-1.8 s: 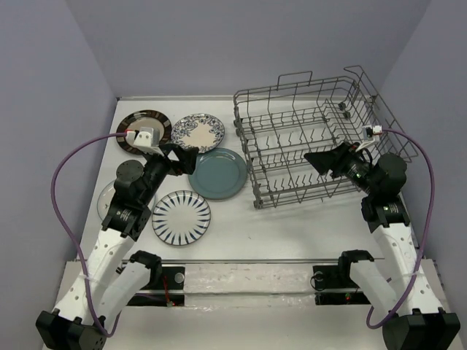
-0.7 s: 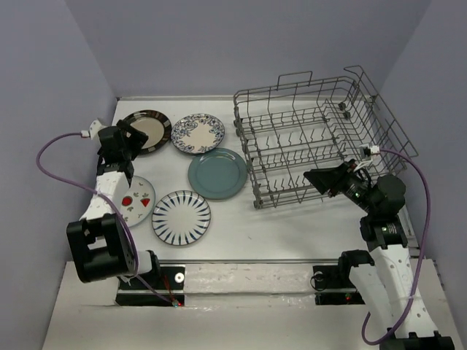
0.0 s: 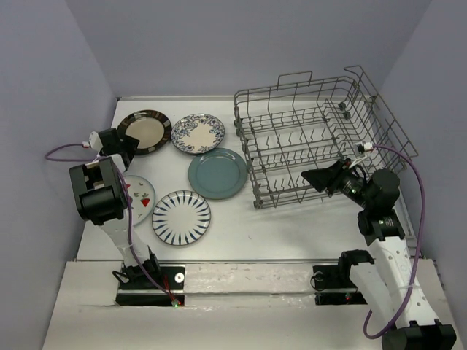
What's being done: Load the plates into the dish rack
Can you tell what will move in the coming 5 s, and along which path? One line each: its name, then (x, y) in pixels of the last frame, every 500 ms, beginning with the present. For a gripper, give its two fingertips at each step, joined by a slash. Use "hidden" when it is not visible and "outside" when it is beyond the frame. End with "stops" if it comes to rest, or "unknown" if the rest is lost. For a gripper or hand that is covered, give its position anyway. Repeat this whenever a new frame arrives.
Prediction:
dark-rimmed beige plate: (144, 132) (146, 127) (144, 130) (160, 113) (202, 118) (238, 139) (251, 150) (307, 98) (326, 91) (336, 91) (331, 104)
robot's left gripper: (129, 158)/(136, 142) (137, 145)/(137, 143) (133, 143)/(133, 143) (120, 124)/(120, 124) (183, 133)/(183, 133) (211, 145)/(211, 145) (209, 152)/(215, 153) (187, 166)/(205, 175) (187, 175)/(206, 186) stops
robot's right gripper: (301, 172)/(306, 171) (301, 170)/(306, 169) (301, 167)/(306, 166) (289, 157)/(296, 157) (268, 143)/(277, 142) (263, 147)/(271, 146) (273, 148)/(273, 148) (328, 99)/(328, 99) (349, 96)/(349, 96) (354, 86)/(355, 86) (344, 104)/(344, 104)

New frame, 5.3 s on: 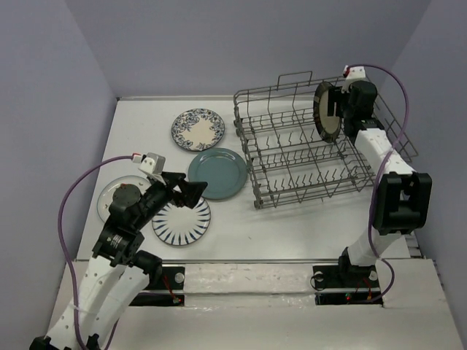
blue floral plate: (198, 130) (198, 130) (198, 130) (198, 130) (198, 129) (200, 128) (183, 113) (210, 132) (232, 145) (245, 144) (296, 105)
robot's left gripper: (186, 174)/(207, 182) (189, 162)/(210, 161) (165, 139)/(181, 125) (167, 145)/(181, 134) (178, 138)/(185, 131) (178, 132)/(178, 132) (153, 115)/(153, 115) (180, 135)/(180, 135) (200, 141)/(200, 141) (190, 136)/(205, 137) (171, 155)/(193, 160)
robot's right gripper: (334, 102)/(354, 100) (335, 101)/(355, 106) (309, 143)/(320, 143) (300, 160)/(308, 159) (296, 161)/(304, 161) (291, 160)/(299, 160) (264, 158)/(273, 153) (253, 139)/(264, 136) (252, 141)/(260, 140) (260, 147)/(260, 147) (314, 105)/(315, 105)

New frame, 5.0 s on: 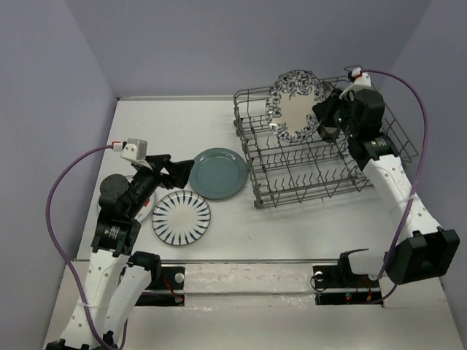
blue floral plate: (296, 106) (303, 102) (304, 106) (304, 111) (307, 112) stops
robot's left gripper: (171, 155)/(193, 160) (174, 157)/(196, 164) (173, 157)/(196, 163) (173, 157)/(195, 163) (173, 157)/(195, 163) (172, 157)/(195, 163) (173, 160)/(196, 162) (178, 168)/(200, 167) (181, 175)/(194, 171) (191, 172)/(198, 169) (197, 170)/(199, 169)
robot's right gripper: (314, 105)/(315, 105) (332, 90)/(333, 89) (321, 102)/(323, 102) (320, 103)/(321, 102) (331, 96)/(333, 96) (321, 109)/(323, 108) (311, 107)/(329, 106) (310, 122)/(327, 124) (299, 147)/(312, 147) (296, 148)/(308, 148) (295, 149)/(307, 149)

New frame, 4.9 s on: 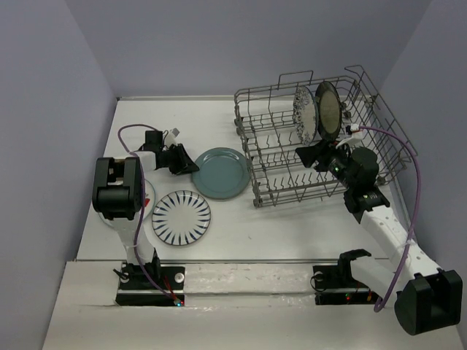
teal plate: (220, 173) (213, 172) (201, 165) (200, 159) (202, 154) (206, 157) (212, 163) (240, 141) (279, 107) (307, 107) (300, 112)
robot's left gripper: (197, 170)/(198, 169) (187, 165)/(189, 164) (176, 151)/(176, 151) (176, 145)/(176, 145) (177, 139)/(177, 139) (181, 138)/(181, 138) (187, 139)/(187, 139) (179, 129)/(189, 132) (183, 139)/(198, 146) (188, 162)/(206, 168) (188, 162)/(206, 169)
robot's right gripper: (296, 148)/(307, 149) (288, 151)/(299, 149) (248, 153)/(256, 145) (224, 146)/(229, 137) (216, 137)/(222, 125) (219, 145)/(220, 134) (232, 153)/(232, 152) (252, 137)/(252, 136) (299, 110)/(300, 110) (322, 108)/(323, 108) (314, 112)/(315, 112)

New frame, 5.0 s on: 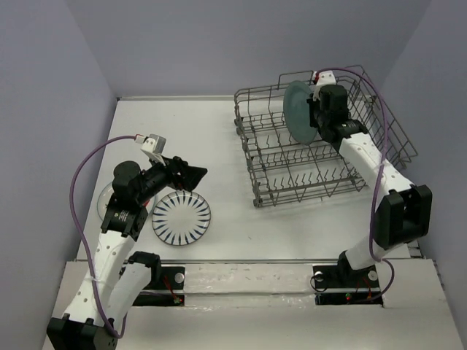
white plate with blue stripes: (181, 217) (181, 217) (181, 217) (181, 217) (181, 217) (181, 217) (184, 217) (199, 214) (220, 186) (234, 163) (235, 154)
robot's left gripper: (188, 162)/(206, 169) (188, 163)/(206, 169) (188, 163)/(206, 168) (166, 157)/(188, 159) (159, 159)/(182, 158) (160, 160)/(183, 159) (162, 160)/(184, 159) (170, 160)/(191, 160) (174, 160)/(194, 161) (185, 167)/(202, 166) (215, 174)/(224, 168)
robot's right gripper: (315, 112)/(316, 111) (305, 112)/(306, 112) (297, 106)/(314, 103) (222, 161)/(230, 158) (206, 205)/(219, 201) (207, 213)/(216, 211) (208, 210)/(209, 210) (223, 201)/(223, 201) (240, 171)/(240, 171) (259, 146)/(259, 147) (261, 140)/(262, 140)

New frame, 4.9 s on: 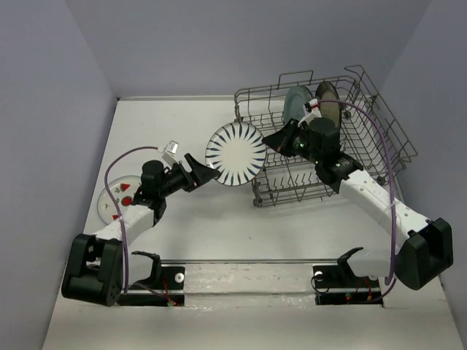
white plate with blue stripes: (236, 154) (234, 154) (235, 159) (265, 121) (289, 99) (286, 113) (284, 118) stops
robot's left gripper: (209, 177)/(219, 171) (225, 165)/(226, 165) (225, 170)/(226, 170) (191, 155)/(209, 159) (175, 164)/(198, 167) (175, 164)/(198, 168) (175, 165)/(198, 168) (174, 165)/(197, 167) (160, 161)/(184, 161) (127, 152)/(154, 151) (117, 157)/(143, 155)
robot's right gripper: (262, 139)/(263, 139) (264, 141)/(264, 141) (253, 155)/(254, 155) (267, 134)/(269, 134) (300, 97)/(302, 97) (291, 106)/(293, 106) (289, 117)/(291, 117) (280, 114)/(299, 111) (269, 100)/(293, 97) (215, 134)/(232, 127) (171, 181)/(178, 178)

